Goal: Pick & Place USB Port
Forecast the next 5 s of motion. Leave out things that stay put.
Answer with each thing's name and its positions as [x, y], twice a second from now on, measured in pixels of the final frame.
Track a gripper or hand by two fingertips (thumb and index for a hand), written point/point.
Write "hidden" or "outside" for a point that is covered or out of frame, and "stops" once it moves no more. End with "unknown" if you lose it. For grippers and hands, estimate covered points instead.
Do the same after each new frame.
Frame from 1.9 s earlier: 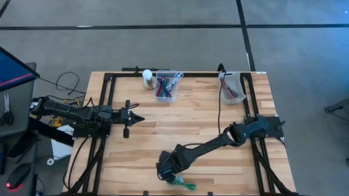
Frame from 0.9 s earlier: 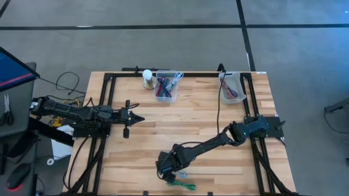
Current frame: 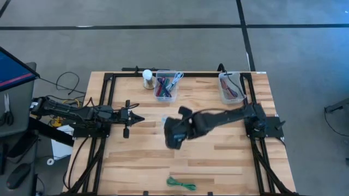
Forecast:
light blue coiled cable: [172, 125] [188, 108] [208, 93] [222, 83] [227, 82] [227, 85] [225, 86] stops
robot's right gripper: [172, 126]/[172, 126] [188, 109]/[188, 109] [206, 95]/[206, 95] [219, 82]/[219, 82] [225, 78]/[225, 78] [224, 79]/[224, 79] [209, 85]/[211, 82] [190, 91]/[192, 88] [178, 86]/[181, 83] [175, 79]/[178, 77] [175, 76]/[178, 74]

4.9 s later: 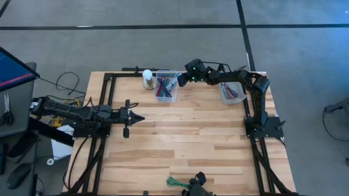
light blue coiled cable: [174, 81] [174, 79] [174, 77] [194, 72] [220, 73] [232, 78] [229, 82] [227, 84] stops
robot's right gripper: [175, 77]/[178, 75] [176, 75]/[176, 75] [176, 70]/[176, 70] [197, 66]/[197, 66] [223, 65]/[223, 65] [236, 72]/[236, 72] [233, 78]/[233, 78] [229, 81]/[230, 80] [217, 85]/[218, 84] [201, 90]/[201, 88] [191, 123]/[190, 121]

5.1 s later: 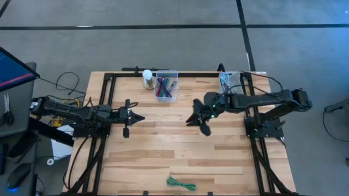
green coiled cable: [181, 183] [181, 183] [181, 183] [181, 183] [181, 182] [182, 176] [182, 170] [191, 144] [210, 109] [230, 88] [235, 84]
robot's right gripper: [187, 127]/[187, 124] [189, 156]/[189, 154] [190, 169]/[190, 169] [192, 184]/[192, 184] [190, 193]/[190, 190] [189, 191]/[190, 187] [188, 185]/[188, 185] [200, 149]/[200, 149] [220, 113]/[220, 113] [239, 92]/[239, 92] [241, 93]/[241, 93]

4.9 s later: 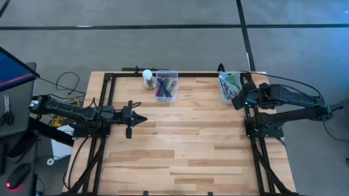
green coiled cable: [236, 83] [231, 85] [230, 85] stops
robot's left gripper: [148, 119]/[148, 119] [148, 119]/[148, 119] [148, 119]/[148, 119] [148, 119]/[148, 119] [148, 118]/[148, 119] [148, 118]/[148, 119] [148, 118]/[148, 118] [146, 116]/[146, 117] [143, 117]/[143, 117] [143, 116]/[143, 117] [137, 116]/[137, 116]
robot's right gripper: [242, 92]/[242, 92] [238, 92]/[238, 92] [235, 89]/[235, 89] [230, 93]/[230, 93] [229, 90]/[231, 90] [217, 94]/[219, 93] [203, 92]/[204, 89] [202, 103]/[202, 100] [206, 106]/[206, 102] [211, 109]/[211, 105] [219, 112]/[219, 108]

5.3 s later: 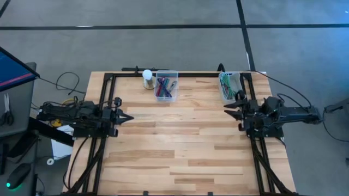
robot's left gripper: [134, 118]/[134, 118] [134, 118]/[134, 118] [134, 121]/[134, 121] [136, 124]/[136, 124] [138, 123]/[138, 123] stops
robot's right gripper: [224, 111]/[224, 107] [231, 110]/[231, 105] [227, 113]/[227, 109] [222, 116]/[222, 112] [219, 117]/[219, 113] stops

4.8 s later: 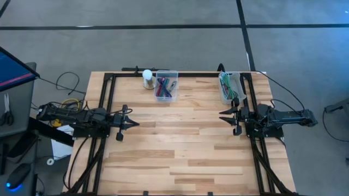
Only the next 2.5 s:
human hand: outside [31, 154]/[17, 140] [31, 150]/[20, 138] outside outside [24, 180]/[21, 170]

